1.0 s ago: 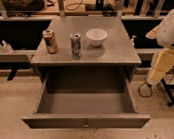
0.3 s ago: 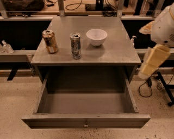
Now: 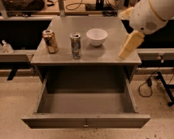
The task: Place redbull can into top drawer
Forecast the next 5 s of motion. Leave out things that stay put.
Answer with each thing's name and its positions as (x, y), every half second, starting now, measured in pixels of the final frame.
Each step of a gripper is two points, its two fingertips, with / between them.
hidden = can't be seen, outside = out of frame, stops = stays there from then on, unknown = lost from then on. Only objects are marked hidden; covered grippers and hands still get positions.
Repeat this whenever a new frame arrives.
slim silver Red Bull can: (76, 46) (76, 46) (76, 46) (76, 46) (76, 46) (76, 45) (76, 44) (78, 41) (83, 35) (81, 44) (79, 50)
robot gripper: (118, 59)/(119, 16) (87, 42)/(94, 7) (71, 38)/(81, 11) (68, 39)/(79, 16) (69, 42)/(80, 20) (70, 44)/(80, 24) (69, 42)/(75, 29) (71, 39)/(73, 30) (75, 34)/(77, 23) (73, 45)/(74, 32) (71, 51)/(71, 39)

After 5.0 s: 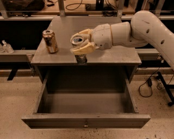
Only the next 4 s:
slim silver Red Bull can: (79, 50) (78, 62) (77, 80) (79, 86) (80, 88) (80, 90) (79, 93) (79, 95) (79, 97)
robot gripper: (71, 51)/(71, 39) (70, 62)/(71, 51) (69, 80)/(72, 69) (72, 86)/(74, 76) (73, 88)/(75, 78) (73, 90)/(75, 80) (72, 92)/(75, 82) (72, 96)/(76, 82) (71, 104)/(80, 77)

